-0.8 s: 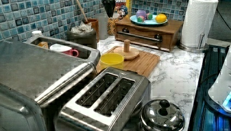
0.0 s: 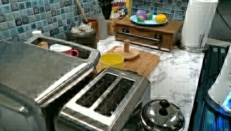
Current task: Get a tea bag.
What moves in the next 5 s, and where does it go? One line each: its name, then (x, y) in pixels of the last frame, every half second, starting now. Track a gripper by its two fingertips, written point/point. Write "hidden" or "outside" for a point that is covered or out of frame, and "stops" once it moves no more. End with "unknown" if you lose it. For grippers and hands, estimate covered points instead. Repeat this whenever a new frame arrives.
pale tea bag: (83, 27) (83, 27) (83, 27) (83, 27) (83, 27) (83, 27) (83, 27) (83, 27) (83, 27) (85, 21) (86, 7)
black robot gripper: (106, 20)/(108, 20) (97, 19)/(107, 20) (88, 19)/(105, 20) (86, 22)/(104, 23) (77, 18)/(95, 18) (77, 20)/(94, 19) (77, 22)/(94, 20) (80, 28)/(87, 28) (81, 28)/(84, 28) (83, 19)/(85, 19) outside

